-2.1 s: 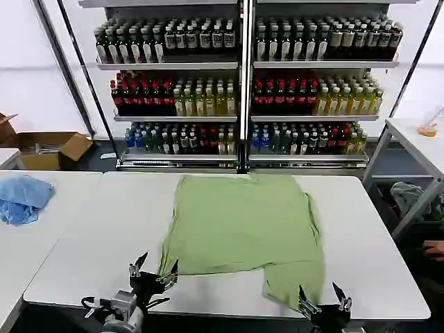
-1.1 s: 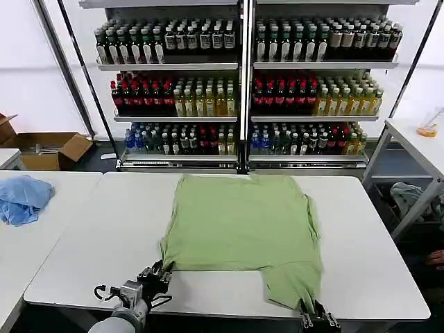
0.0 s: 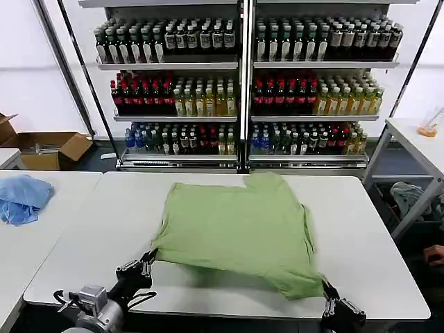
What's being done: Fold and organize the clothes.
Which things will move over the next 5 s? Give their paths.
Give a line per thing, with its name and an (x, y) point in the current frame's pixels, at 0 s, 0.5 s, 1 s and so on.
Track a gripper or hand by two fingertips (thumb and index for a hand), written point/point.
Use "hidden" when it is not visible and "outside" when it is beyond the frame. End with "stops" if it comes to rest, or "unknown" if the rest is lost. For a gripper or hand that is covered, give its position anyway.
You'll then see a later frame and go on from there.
light green shirt: (238, 232) (238, 226) (238, 221) (238, 219) (238, 219) (238, 219) (238, 221) (240, 231) (238, 250) (236, 254) (235, 257)
human hand: (425, 250)/(428, 261) (426, 252)/(427, 264) (427, 253)/(427, 264) (428, 252)/(430, 261) (430, 254)/(430, 263) (432, 255)/(430, 262) stops
robot's left gripper: (158, 248)/(158, 248) (162, 239)/(163, 240) (169, 229)/(169, 229) (162, 224)/(184, 230) (157, 230)/(180, 235) (168, 238)/(168, 239) (169, 241)/(169, 241) (165, 250)/(165, 250) (143, 269)/(168, 275) (132, 255)/(158, 261) (146, 223)/(169, 227)
robot's right gripper: (322, 269)/(322, 269) (316, 239)/(316, 239) (307, 219)/(307, 219) (288, 224)/(311, 220) (300, 238)/(324, 235) (310, 250)/(310, 250) (309, 253)/(309, 253) (309, 270)/(309, 270) (301, 289)/(329, 286) (313, 259)/(342, 257) (292, 218)/(316, 217)

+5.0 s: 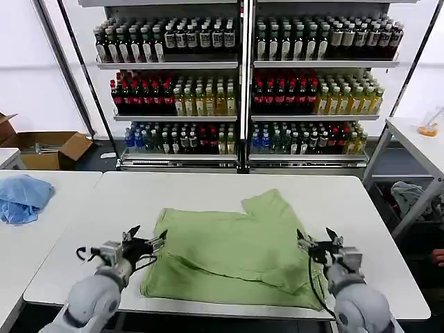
light green shirt: (235, 257) (235, 257) (235, 257) (235, 257) (234, 257) (234, 257) (233, 260) (232, 266) (232, 271) stops
robot's left gripper: (146, 223)/(169, 227) (161, 204)/(182, 207) (169, 205)/(171, 206) (172, 213)/(173, 213) (170, 212)/(171, 212) (169, 209)/(169, 209) (163, 214)/(164, 214) (162, 233)/(162, 233) (161, 246)/(162, 246) (155, 245)/(176, 246) (149, 249)/(172, 248)
robot's right gripper: (292, 218)/(316, 217) (274, 196)/(294, 196) (265, 193)/(281, 194) (270, 196)/(270, 196) (269, 187)/(269, 187) (274, 182)/(274, 182) (289, 192)/(289, 192) (299, 213)/(299, 213) (304, 232)/(304, 232) (289, 238)/(314, 240) (291, 244)/(316, 246)

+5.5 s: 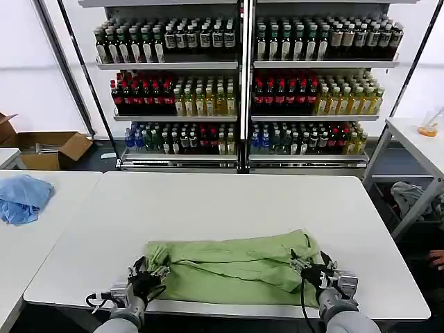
light green shirt: (232, 271) (210, 265) (188, 260) (166, 255) (177, 257) (189, 259) (194, 259) stops
robot's left gripper: (157, 256)/(158, 256) (155, 256)/(156, 255) (142, 246)/(143, 246) (97, 215)/(98, 215) (140, 213)/(141, 213) (195, 229)/(195, 229) (207, 232)/(226, 227) (189, 225)/(209, 222) (148, 235)/(170, 234) (147, 247)/(168, 245) (166, 245)/(167, 245)
robot's right gripper: (292, 247)/(317, 248) (291, 244)/(316, 245) (294, 240)/(319, 241) (295, 237)/(319, 239) (297, 237)/(322, 238) (295, 240)/(320, 241) (295, 240)/(320, 242) (292, 238)/(316, 240) (294, 239)/(319, 240) (298, 239)/(323, 241) (301, 240)/(326, 241)

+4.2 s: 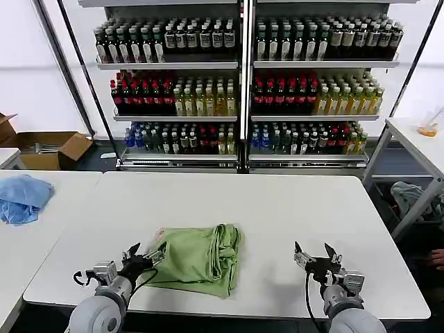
light green shirt: (194, 259) (195, 259) (196, 260) (184, 253) (163, 242) (140, 236) (149, 233) (187, 232) (195, 232) stops
robot's left gripper: (145, 241)/(167, 240) (159, 245)/(161, 245) (168, 244)/(168, 244) (170, 239)/(170, 239) (124, 211)/(125, 211) (113, 199)/(114, 199) (183, 226)/(184, 226) (219, 216)/(239, 224) (195, 197)/(218, 200) (125, 201)/(151, 199) (106, 210)/(133, 206)
robot's right gripper: (296, 239)/(321, 241) (299, 240)/(324, 242) (302, 240)/(328, 241) (307, 239)/(333, 241) (308, 232)/(334, 234) (306, 232)/(333, 234) (309, 231)/(336, 233) (306, 227)/(333, 229) (276, 222)/(300, 223) (231, 215)/(252, 218) (222, 228)/(222, 228)

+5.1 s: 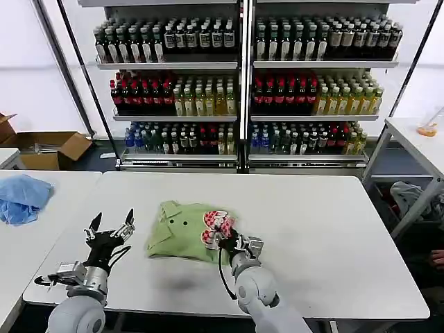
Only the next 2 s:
light green shirt: (192, 232) (209, 226) (225, 220) (229, 220) (230, 220)
robot's left gripper: (106, 211)/(132, 207) (104, 211)/(130, 208) (113, 211)/(139, 209) (123, 208)/(149, 207) (131, 209)/(158, 210)
robot's right gripper: (221, 228)/(221, 228) (229, 225)/(229, 225) (247, 211)/(266, 211) (266, 199)/(288, 196) (285, 211)/(310, 208)

